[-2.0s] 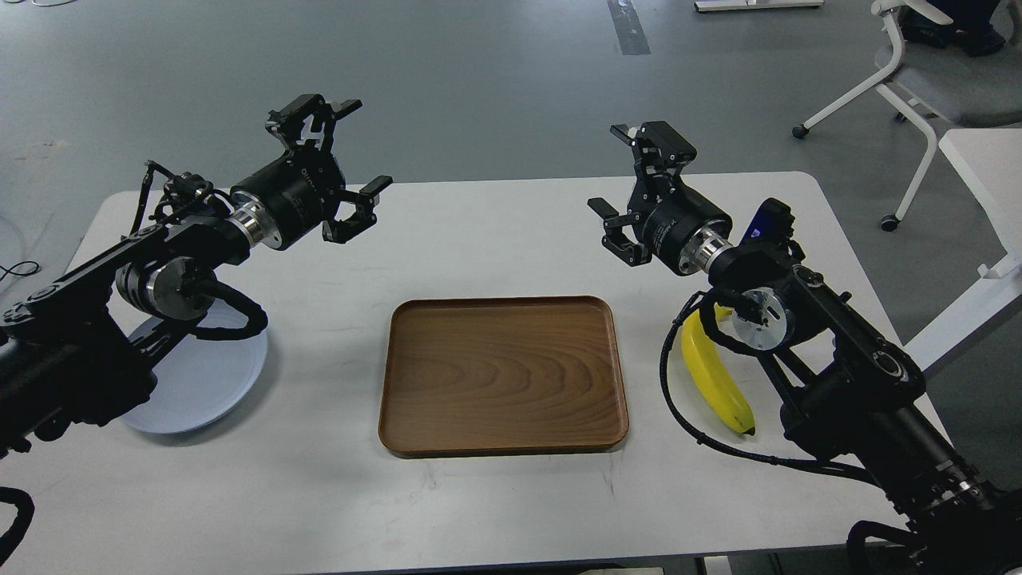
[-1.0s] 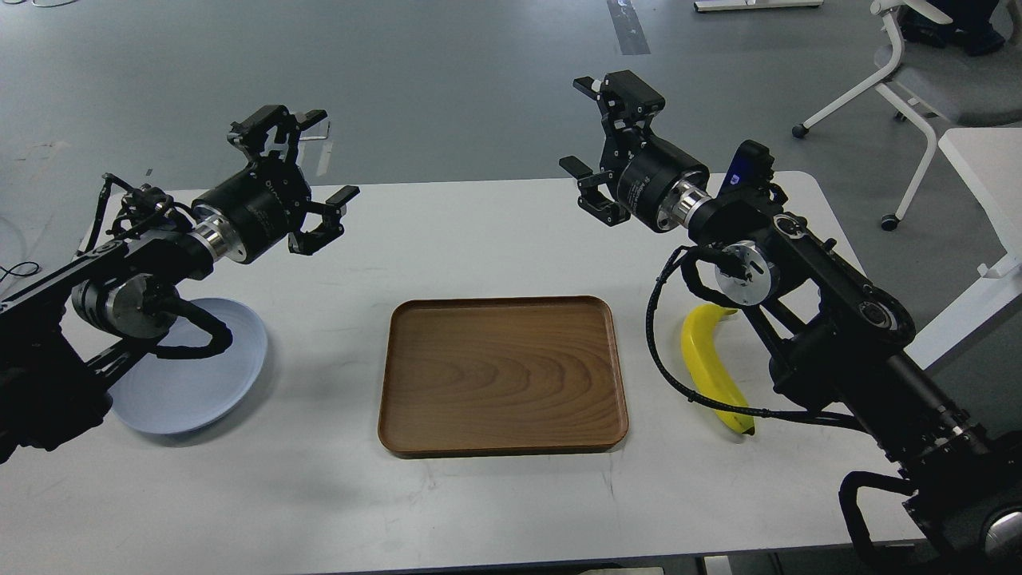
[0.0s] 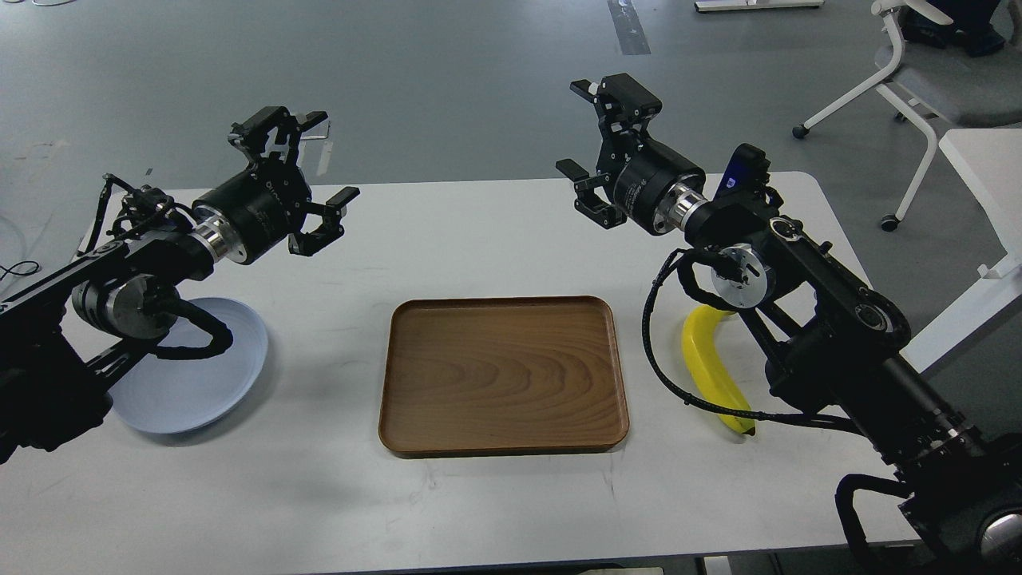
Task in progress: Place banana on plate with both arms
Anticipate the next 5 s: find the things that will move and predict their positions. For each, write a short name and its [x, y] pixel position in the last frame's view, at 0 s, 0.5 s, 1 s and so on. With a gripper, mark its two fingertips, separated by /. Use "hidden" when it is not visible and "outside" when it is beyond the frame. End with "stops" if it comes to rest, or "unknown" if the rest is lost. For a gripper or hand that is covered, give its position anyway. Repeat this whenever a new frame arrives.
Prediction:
robot's left gripper: [317, 117]/[349, 186] [317, 119]/[348, 187] [328, 139]/[352, 207] [345, 116]/[357, 183] [295, 110]/[261, 136] [215, 157]/[170, 158] [204, 200]/[157, 194] [182, 308]/[130, 297] [161, 356]/[106, 353] [162, 359]/[107, 357] [141, 352]/[85, 354]
robot's right gripper: [578, 88]/[562, 161] [578, 90]/[561, 163] [580, 93]/[563, 165] [582, 95]/[564, 167] [584, 96]/[566, 168] [602, 103]/[581, 174] [646, 129]/[619, 196] [648, 132]/[620, 197] [641, 131]/[613, 197] [634, 135]/[607, 200] [628, 134]/[601, 199]

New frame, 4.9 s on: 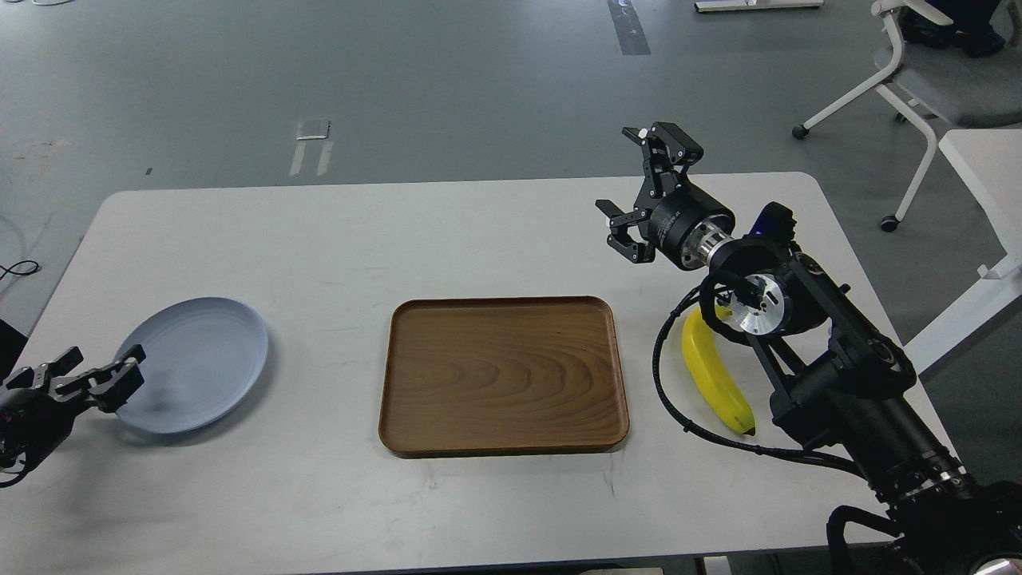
light blue plate: [188, 366] [188, 366] [190, 366] [185, 366] [180, 367] [199, 340] [356, 304] [461, 310] [506, 350] [508, 362] [508, 371]
robot's left gripper: [142, 352]/[85, 354] [141, 364]/[90, 366] [122, 363]/[94, 365] [130, 365]/[104, 368] [111, 364]/[111, 364] [128, 331]/[128, 331] [303, 267]/[303, 267] [419, 277]/[419, 277] [461, 311]/[461, 311] [463, 314]/[463, 314] [468, 326]/[447, 316]
robot's right gripper: [629, 134]/[601, 200] [627, 133]/[600, 199] [625, 135]/[598, 201] [621, 140]/[596, 205] [622, 139]/[596, 205] [626, 131]/[599, 197] [637, 101]/[607, 169] [649, 94]/[617, 163] stops

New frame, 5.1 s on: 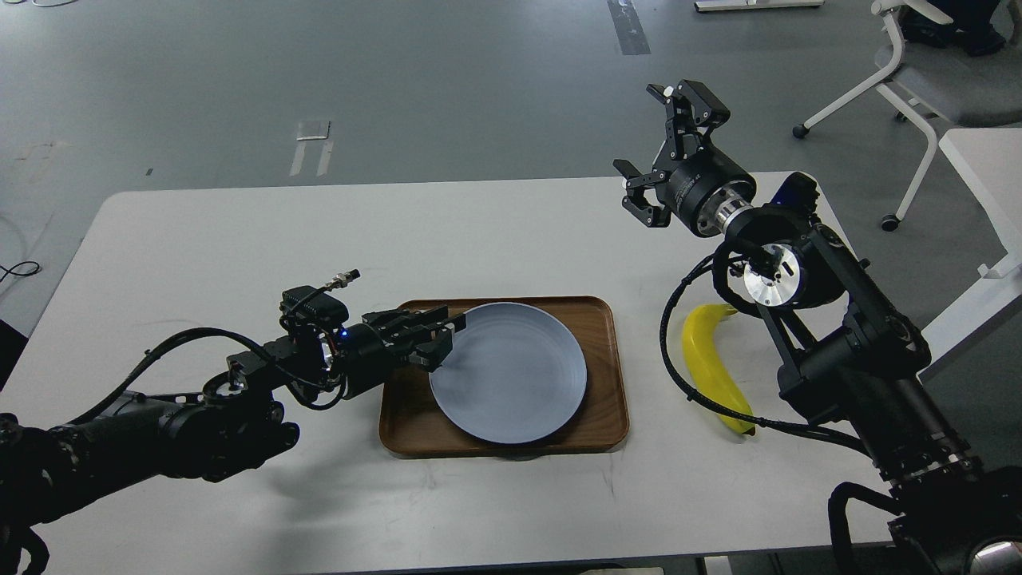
yellow banana: [714, 369] [714, 369] [714, 369] [714, 369] [714, 369] [714, 369] [714, 369] [706, 354] [542, 310] [513, 374] [516, 366]
robot's left gripper: [470, 327]/[445, 315] [404, 178]/[366, 194] [283, 32]/[299, 99] [309, 50]/[336, 123] [311, 92]/[336, 160] [304, 108]/[328, 175] [293, 108]/[320, 174] [291, 118]/[316, 184] [281, 116]/[307, 182] [275, 115]/[302, 181] [270, 113]/[297, 179]
robot's right gripper: [653, 91]/[619, 159] [662, 83]/[636, 154] [691, 140]/[737, 163] [683, 217]/[734, 227] [700, 313]/[759, 307] [699, 342]/[754, 330] [682, 346]/[705, 343] [696, 337]/[696, 337] [521, 284]/[521, 284] [494, 368]/[494, 368] [473, 362]/[530, 348]

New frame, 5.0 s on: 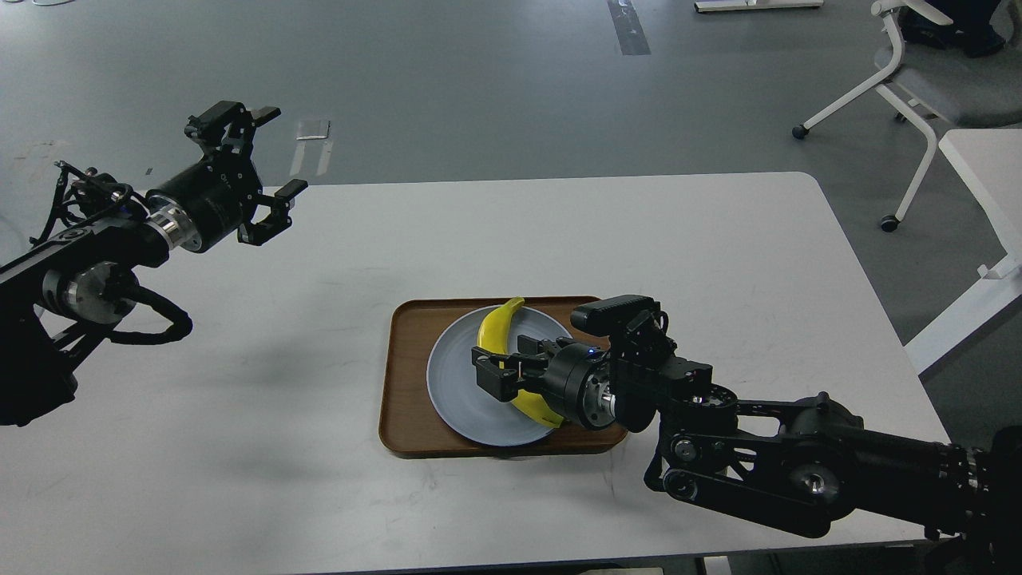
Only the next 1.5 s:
robot's left gripper: [270, 113]/[297, 179] [269, 105]/[298, 172] [282, 102]/[312, 168] [307, 116]/[337, 180]
robot's right gripper: [472, 363]/[530, 350] [556, 107]/[587, 163] [675, 9]/[650, 89] [650, 49]/[628, 123]

